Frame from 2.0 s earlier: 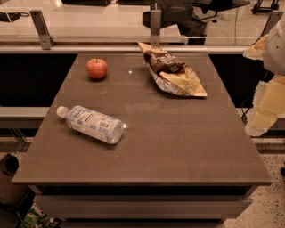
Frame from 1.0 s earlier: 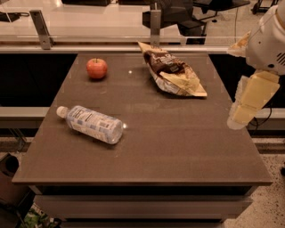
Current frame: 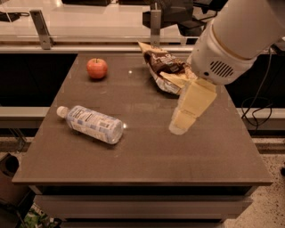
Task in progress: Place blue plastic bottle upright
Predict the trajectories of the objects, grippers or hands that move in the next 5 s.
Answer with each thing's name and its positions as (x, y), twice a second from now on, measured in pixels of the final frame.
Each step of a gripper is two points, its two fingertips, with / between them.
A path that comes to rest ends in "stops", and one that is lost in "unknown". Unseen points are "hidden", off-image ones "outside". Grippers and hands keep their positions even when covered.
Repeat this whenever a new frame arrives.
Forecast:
white robot gripper with yellow fingers: (176, 131)/(187, 61) (146, 128)/(164, 60) (127, 125)/(148, 60) (115, 124)/(137, 60) (109, 123)/(130, 60) (96, 125)/(121, 62) (83, 128)/(112, 68) (77, 132)/(109, 75) (71, 135)/(109, 81) (67, 138)/(107, 86) (63, 140)/(105, 89)

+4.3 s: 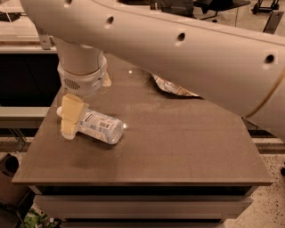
clear plastic bottle with blue label: (92, 125) (92, 125) (92, 125) (92, 125) (92, 125) (92, 125) (91, 125) (90, 125) (90, 126) (95, 121) (100, 116)
white robot gripper with yellow fingers: (68, 137)/(108, 85) (65, 139)/(106, 88) (61, 141)/(104, 91) (61, 142)/(103, 93) (65, 143)/(107, 95) (77, 137)/(100, 108) (81, 134)/(96, 114) (81, 134)/(95, 115) (81, 134)/(94, 115) (85, 130)/(99, 111) (90, 126)/(102, 108)

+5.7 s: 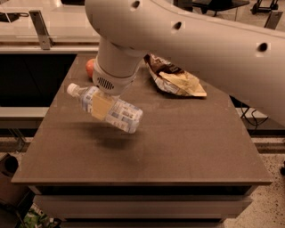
clear plastic bottle with blue label: (107, 108) (112, 100) (113, 94) (113, 88) (112, 83) (105, 82) (100, 82) (94, 84) (90, 87) (86, 90) (85, 94)
white robot gripper with yellow fingers: (98, 118)/(108, 100) (103, 110)/(111, 92) (105, 105)/(112, 86) (104, 100)/(111, 81) (104, 95)/(110, 75) (96, 95)/(102, 74) (90, 95)/(96, 75) (85, 98)/(90, 77) (81, 100)/(87, 80) (78, 103)/(84, 82) (77, 106)/(85, 87)

